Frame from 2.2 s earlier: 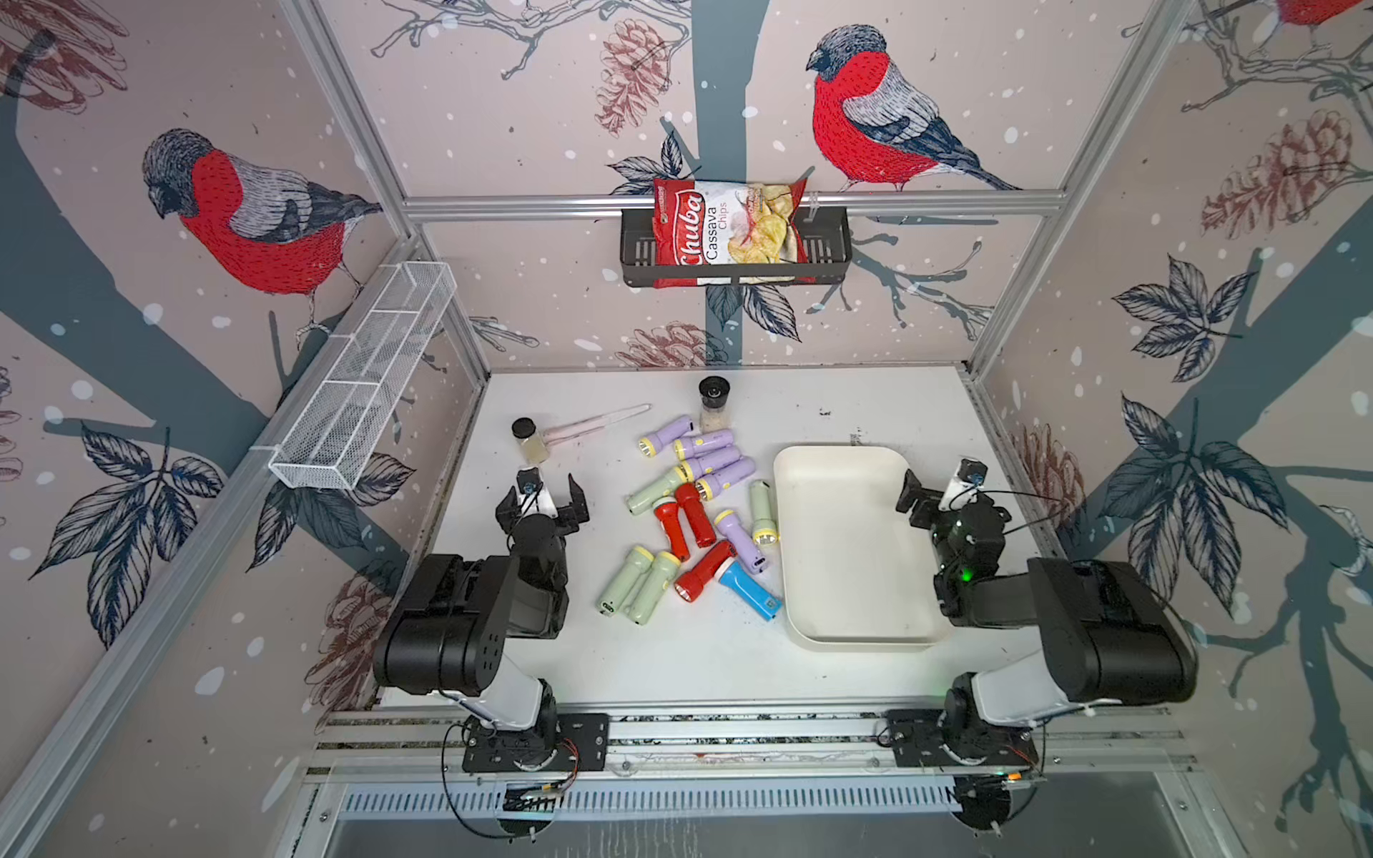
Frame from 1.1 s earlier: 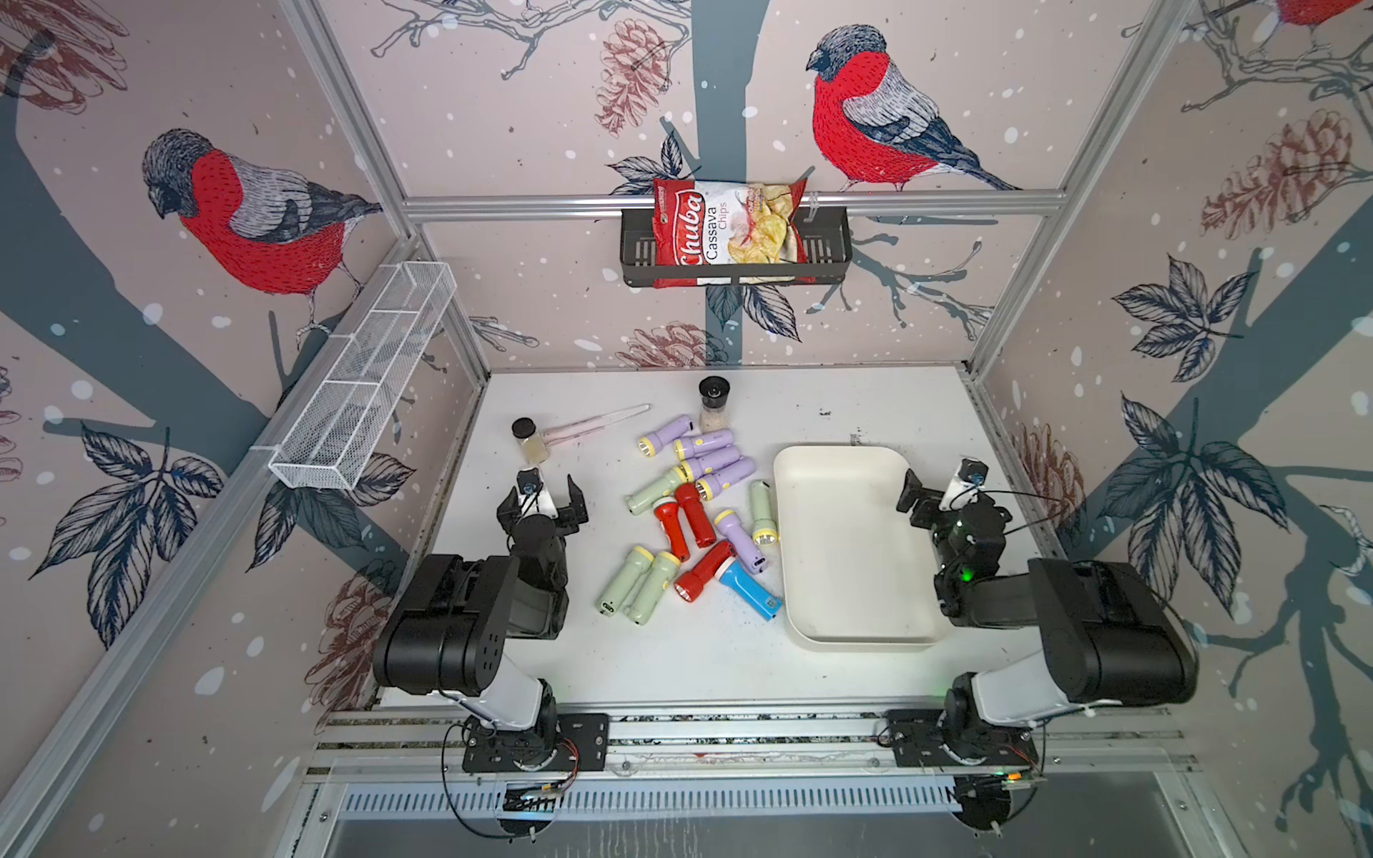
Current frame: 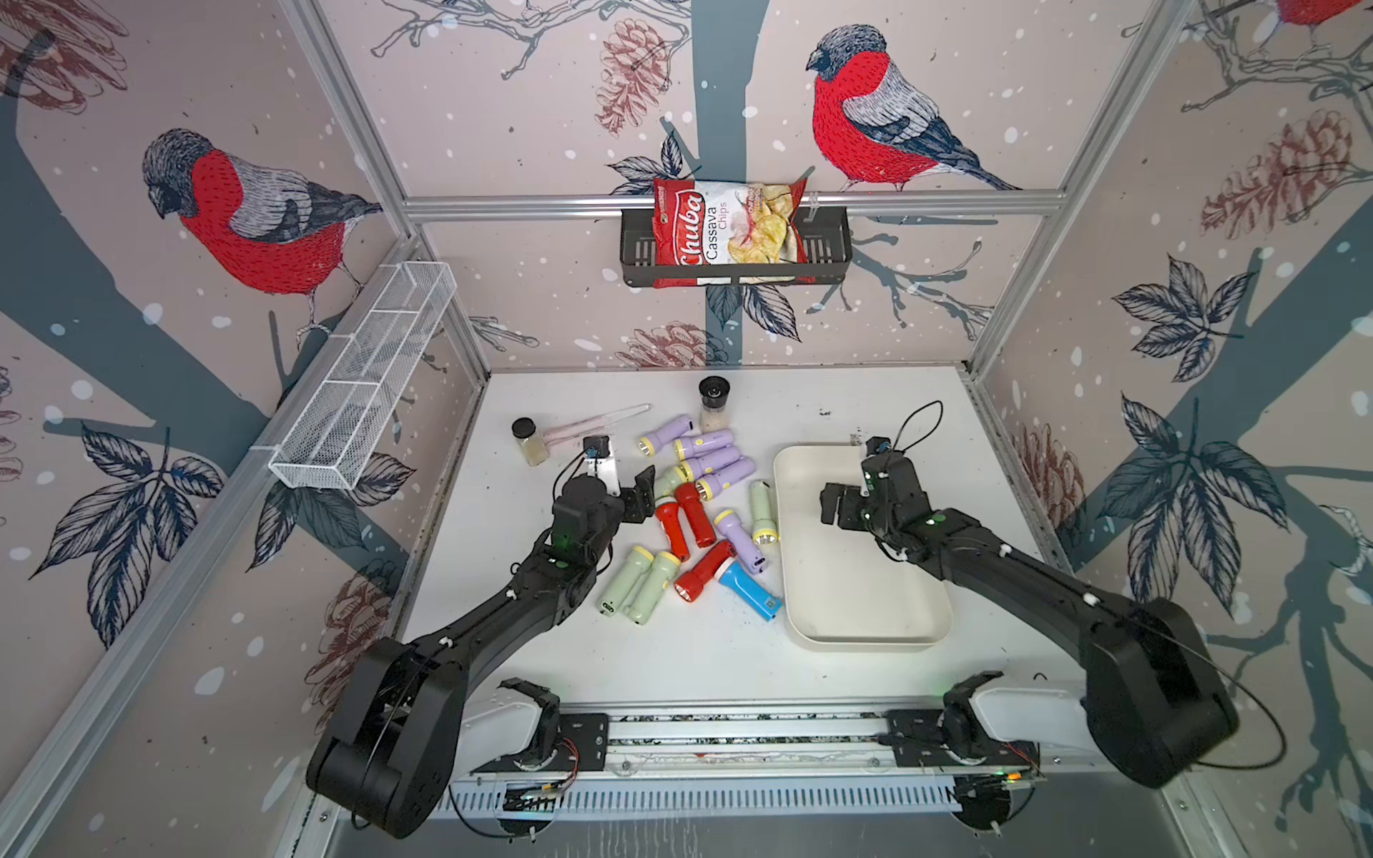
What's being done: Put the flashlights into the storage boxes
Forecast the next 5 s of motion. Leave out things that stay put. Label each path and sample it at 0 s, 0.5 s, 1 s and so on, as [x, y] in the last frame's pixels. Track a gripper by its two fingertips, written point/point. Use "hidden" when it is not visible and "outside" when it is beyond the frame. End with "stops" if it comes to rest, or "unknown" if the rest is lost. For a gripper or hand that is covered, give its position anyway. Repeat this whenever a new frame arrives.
cream storage tray: [856, 545] [863, 533] [871, 521] stops
purple flashlight: [740, 541] [740, 541] [740, 541] [740, 541] [743, 540] [752, 538] [751, 536] [778, 521] [845, 477] [847, 469] [830, 471]
robot's left gripper: [613, 467]/[651, 468] [613, 468]/[652, 469] [608, 471]/[648, 471] [613, 479]/[651, 480] [611, 517]/[647, 514] [608, 524]/[643, 518] [608, 524]/[644, 518] [616, 509]/[650, 505] [672, 482]/[705, 487] [692, 466]/[725, 471] [681, 476]/[714, 479]
robot's right gripper: [824, 495]/[874, 500] [841, 467]/[888, 479] [857, 434]/[902, 445] [811, 432]/[863, 431] [724, 532]/[761, 520] [735, 542]/[761, 535] [742, 548]/[765, 541] [752, 523]/[770, 519] [833, 477]/[850, 480] [843, 486]/[859, 490] [818, 477]/[833, 480]

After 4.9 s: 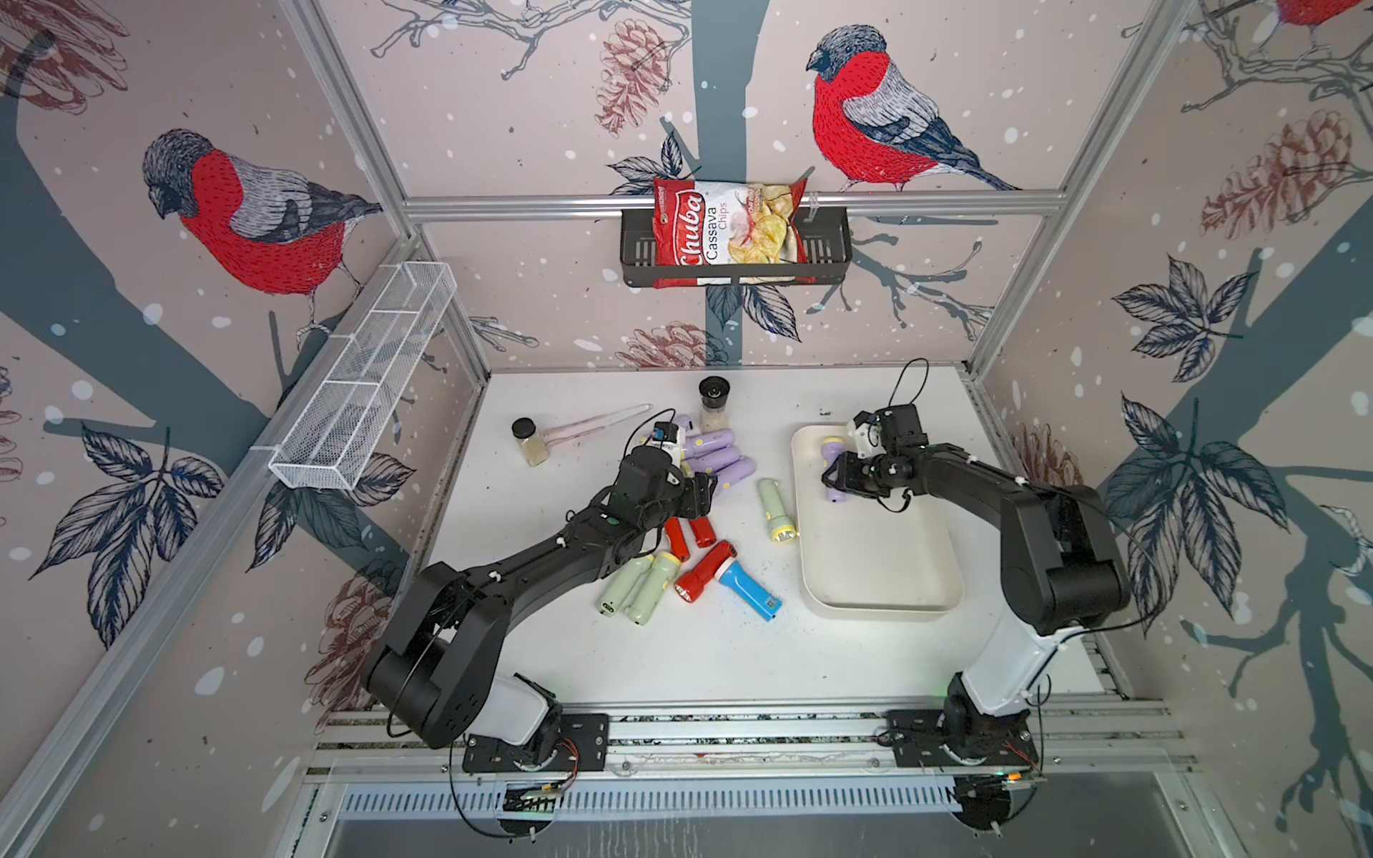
purple flashlight: [835, 470] [804, 480] [802, 483] hidden [802, 483] stops
blue flashlight: [749, 590] [749, 590] [749, 590] [749, 590] [749, 590] [749, 590] [750, 590] [751, 583] [751, 569] [776, 534] [826, 500]
robot's left gripper: [682, 475]/[715, 478] [672, 481]/[706, 482] [663, 483]/[697, 484] [652, 507]/[685, 508] [636, 535]/[670, 533] [631, 543]/[664, 538] [632, 539]/[666, 535] [633, 534]/[667, 531] [644, 514]/[676, 512] [673, 500]/[704, 502] [703, 495]/[733, 499]
robot's right gripper: [822, 478]/[837, 482] [792, 486]/[812, 490] [794, 471]/[819, 474] [760, 512]/[787, 504] [741, 574]/[769, 558] [735, 596]/[762, 577] [738, 598]/[759, 580] [738, 599]/[752, 585] [741, 578]/[756, 568] [766, 525]/[780, 522] [823, 488]/[837, 492]

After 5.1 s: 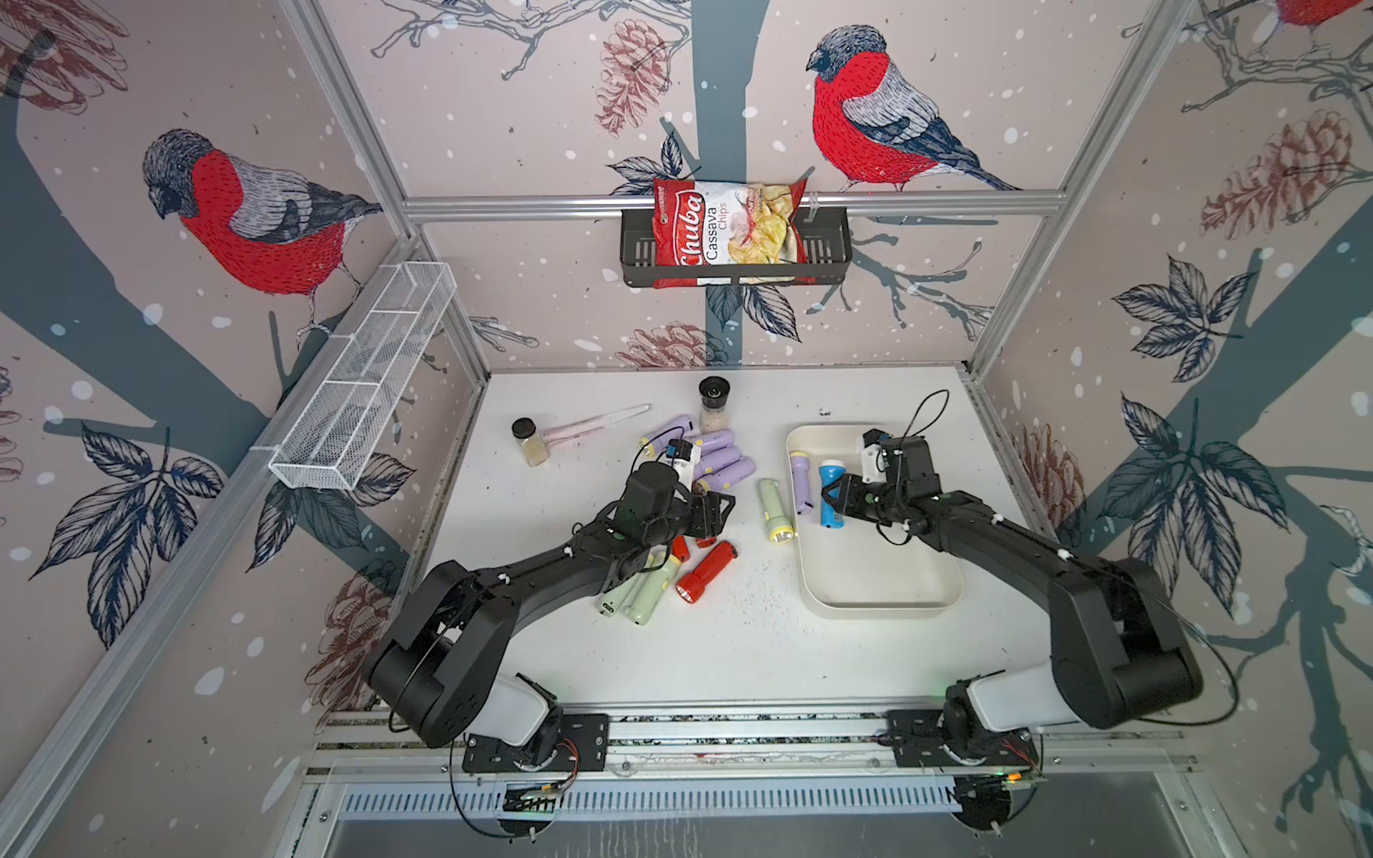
robot's left gripper: [704, 496]/[734, 500] [702, 499]/[732, 503] [700, 500]/[730, 503] [699, 498]/[729, 501] [688, 504]/[719, 507] [657, 516]/[689, 515] [648, 521]/[680, 520] [638, 530]/[670, 527] [616, 538]/[647, 530] stops
robot's right gripper: [823, 492]/[837, 496] [821, 484]/[834, 489] [816, 476]/[831, 481] [816, 465]/[836, 473] [799, 458]/[823, 459] [761, 482]/[785, 477] [750, 492]/[774, 481] [749, 490]/[773, 472] [715, 504]/[738, 484] [698, 516]/[723, 499] [687, 522]/[713, 508]

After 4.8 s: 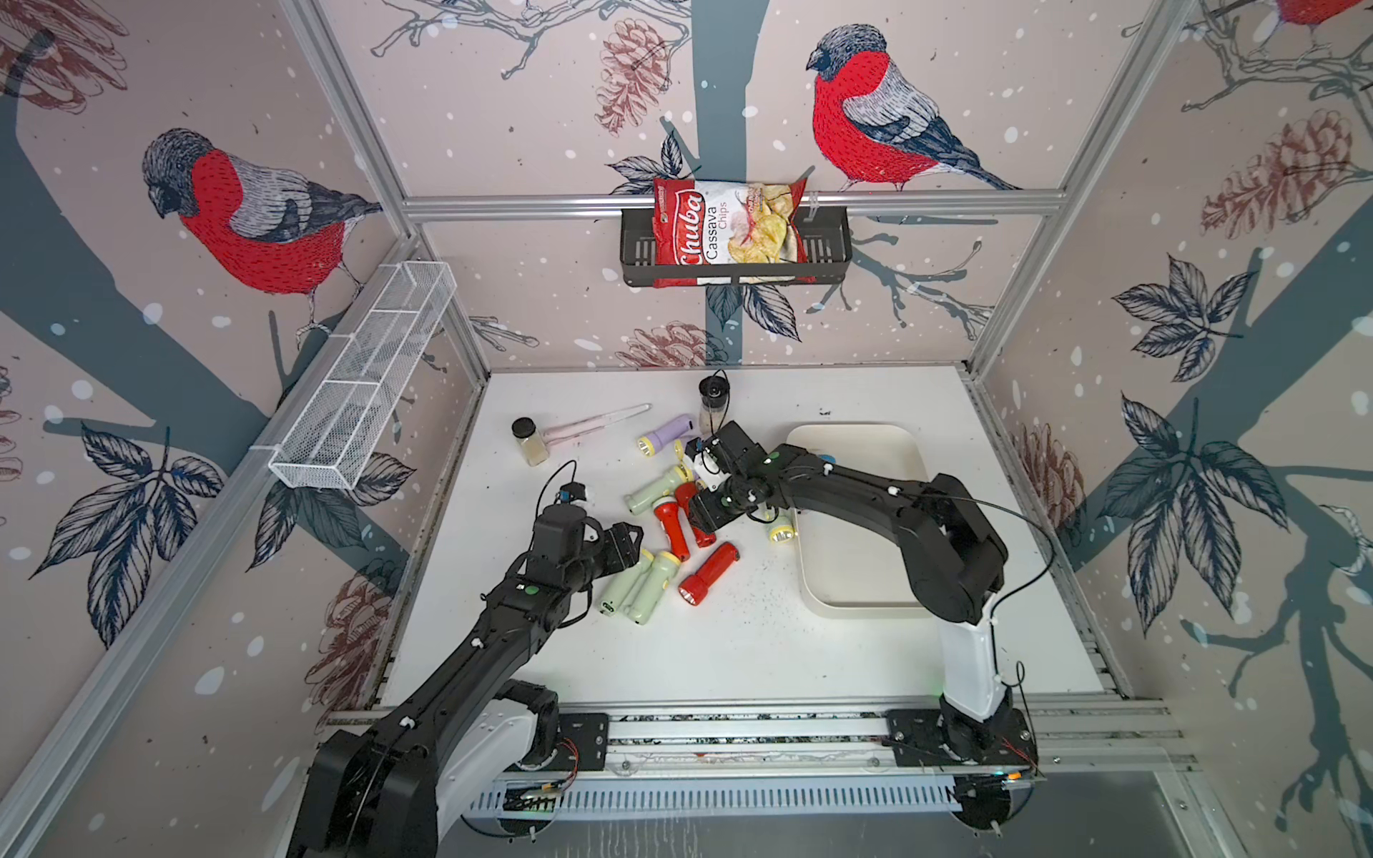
red flashlight: [695, 513] [695, 513] [695, 514] [707, 510] [727, 500] [774, 508] [826, 521] [822, 549] stops
robot's left gripper: [609, 541]/[641, 531] [609, 540]/[640, 531] [610, 540]/[640, 530] [616, 532]/[646, 524] [644, 518]/[673, 514] [683, 508]/[712, 509] [747, 510]/[775, 516] [750, 507]/[778, 513] [747, 507]/[775, 513] [741, 506]/[770, 513] [705, 510]/[734, 515]
robot's right gripper: [690, 521]/[715, 505] [687, 525]/[709, 513] [691, 526]/[706, 518] [699, 520]/[714, 514] [722, 510]/[735, 506] [780, 500]/[793, 500] [835, 521]/[848, 525] [816, 555]/[830, 558] [803, 558]/[821, 564] [804, 546]/[825, 551] [794, 523]/[817, 519]

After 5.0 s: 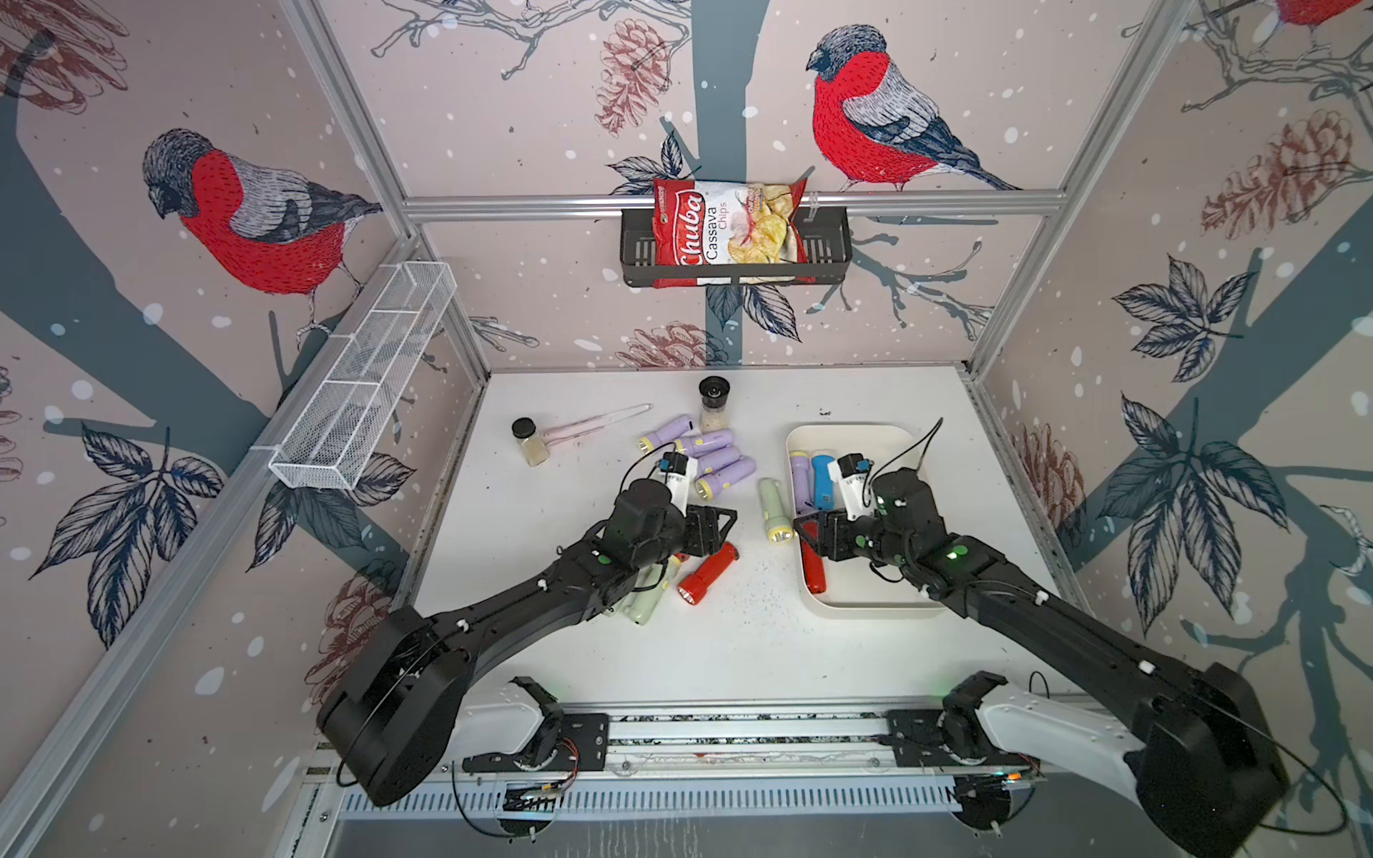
red flashlight: [708, 573] [708, 573] [708, 573] [708, 573] [706, 573] [708, 575] [710, 579] [717, 590] [717, 590] [717, 583] [783, 500]
robot's left gripper: [705, 510]/[734, 515] [658, 525]/[688, 526] [633, 541]/[662, 536] [615, 538]/[642, 528] [614, 541]/[640, 531] [614, 542]/[640, 531] [614, 539]/[640, 529] [622, 533]/[648, 526] [624, 530]/[651, 524] [630, 529]/[657, 525] [665, 517]/[693, 516]
robot's right gripper: [794, 523]/[817, 519] [743, 554]/[761, 526] [725, 584]/[728, 550] [718, 585]/[712, 549] [711, 580]/[700, 547] [724, 587]/[714, 555] [728, 587]/[721, 562] [738, 607]/[730, 576] [730, 604]/[724, 571] [728, 591]/[725, 570] [776, 517]/[789, 507]

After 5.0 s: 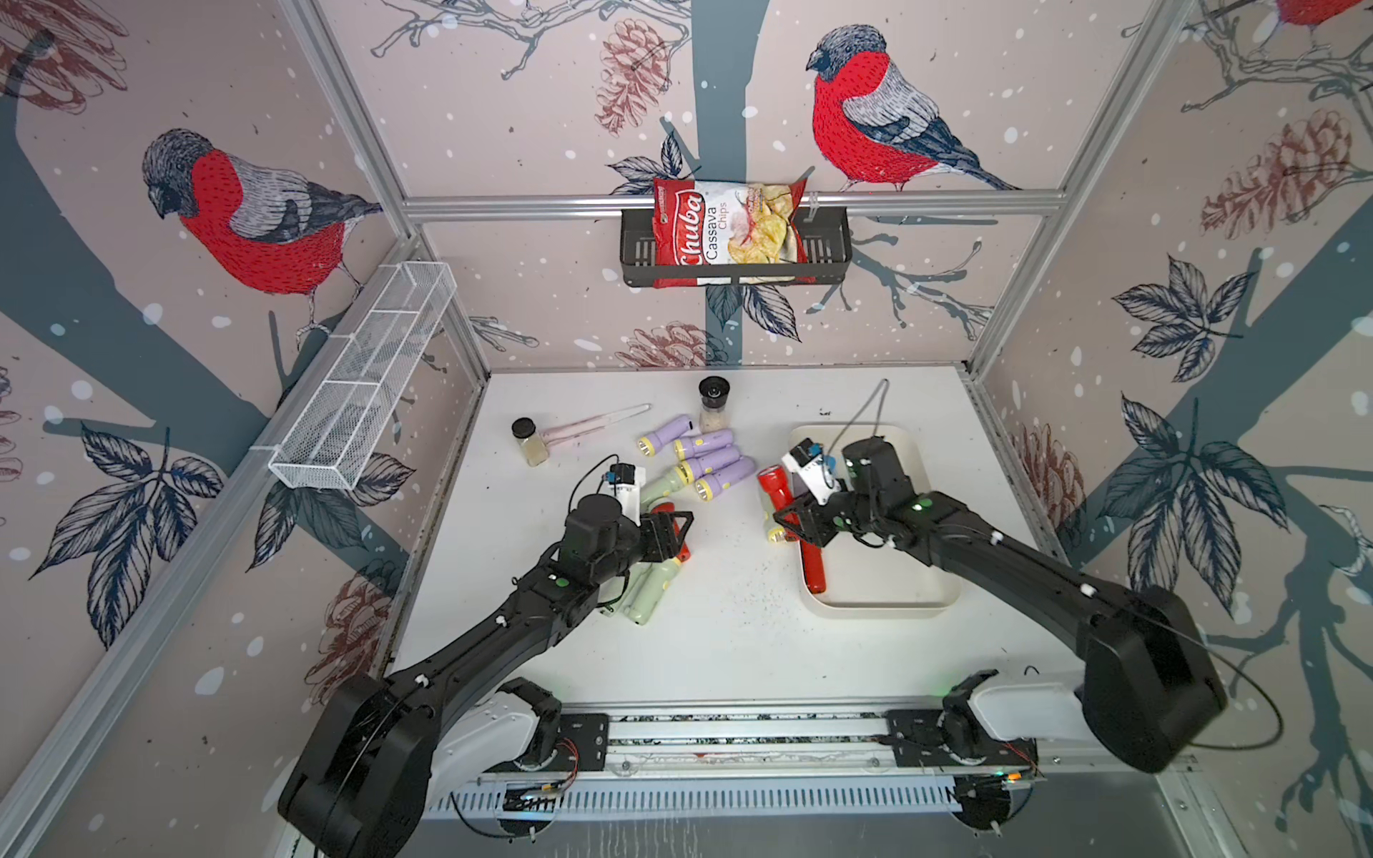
red flashlight: [783, 500] [831, 524] [839, 543] stops
pale green flashlight: [652, 588] [652, 588] [652, 588] [652, 588] [652, 588] [653, 588] [657, 589] hidden hidden [708, 530] [720, 520]
robot's left gripper: [665, 517]/[693, 516] [730, 520]/[758, 526] [733, 517]/[761, 524] [733, 515]/[761, 522] [699, 523]/[730, 527] [649, 571]/[678, 572] [639, 594]/[667, 596] [639, 606]/[666, 609] [651, 607]/[672, 610] [697, 555]/[716, 559] [719, 536]/[736, 542]
robot's right gripper: [776, 517]/[789, 507] [829, 534]/[842, 537] [827, 550]/[842, 555] [826, 541]/[849, 548] [788, 516]/[815, 510] [756, 521]/[782, 509] [753, 520]/[780, 508] [757, 520]/[784, 508] [765, 518]/[792, 507] [772, 513]/[797, 506] [758, 516]/[776, 510]

